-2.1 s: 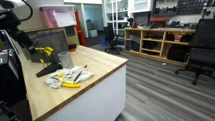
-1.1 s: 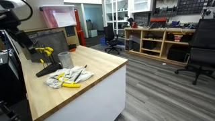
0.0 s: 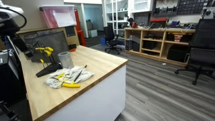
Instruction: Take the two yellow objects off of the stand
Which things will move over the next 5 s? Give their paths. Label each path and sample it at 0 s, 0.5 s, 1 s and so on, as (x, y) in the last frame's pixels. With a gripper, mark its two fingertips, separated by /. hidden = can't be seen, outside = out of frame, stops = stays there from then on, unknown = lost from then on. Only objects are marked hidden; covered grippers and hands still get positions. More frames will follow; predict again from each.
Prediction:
gripper: (31, 56)/(27, 51) (27, 56)/(26, 50) (24, 59)/(26, 52) (24, 60)/(27, 53) (25, 61)/(28, 54) (26, 65)/(31, 57) (28, 70)/(34, 62) (29, 69)/(35, 61) (34, 67)/(40, 58) (38, 68)/(43, 60) (37, 68)/(41, 62)

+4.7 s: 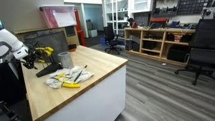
gripper: (37, 69)/(42, 61) (38, 67)/(40, 63) (40, 65)/(41, 64) (39, 66)/(41, 63) (36, 69)/(40, 62) (38, 68)/(44, 61) (38, 64)/(40, 61) (38, 63)/(39, 61) (40, 63)/(41, 62) (40, 62)/(42, 61) (40, 60)/(41, 59)

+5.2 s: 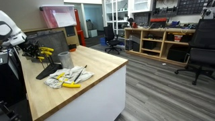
short yellow T-handle hex key: (40, 61) (34, 60) (30, 63) (27, 66) (35, 65) (45, 62) (56, 60) (62, 60) (61, 62) (64, 66) (65, 68)
gripper: (38, 59)/(39, 57) (31, 57)/(32, 56) (18, 59)/(20, 57) (18, 61)/(20, 60) (31, 62)/(33, 61) (42, 61)/(44, 59) (53, 57)/(55, 56) (59, 58)/(60, 57) (55, 61)/(56, 60) (59, 67)/(60, 67) (60, 68)/(61, 68)

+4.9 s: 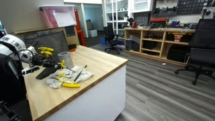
short yellow T-handle hex key: (65, 67) (66, 75) stops
gripper: (61, 68)/(61, 68) (57, 68)/(58, 67) (40, 69)/(43, 63) (32, 78)/(37, 72) (36, 79)/(37, 77) (39, 75)/(40, 75) (43, 74)/(44, 74) (45, 78)/(45, 78) (44, 77)/(44, 77) (42, 74)/(42, 74) (36, 76)/(36, 76)

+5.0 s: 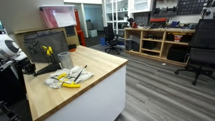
gripper: (36, 76)/(36, 76) (24, 72)/(26, 71) (21, 61)/(25, 57) (24, 50)/(24, 49) (26, 47)/(24, 46) (30, 50)/(31, 48) (29, 46)/(34, 43) (32, 45)/(41, 41) (34, 46)/(43, 42) (36, 49)/(46, 45) (36, 49)/(46, 45)

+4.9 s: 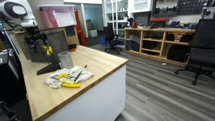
long yellow T-handle hex key: (47, 53) (47, 53) (46, 54) (46, 54) (45, 51) (41, 45) (32, 45) (29, 51) (33, 56) (40, 59) (52, 57)
gripper: (36, 49)/(46, 45) (38, 50)/(46, 47) (42, 50)/(44, 49) (43, 50)/(44, 49) (42, 46)/(43, 46) (38, 40)/(39, 40) (29, 39)/(30, 39) (26, 45)/(28, 44) (31, 48)/(33, 48) (36, 53)/(38, 53) (47, 51)/(49, 50)

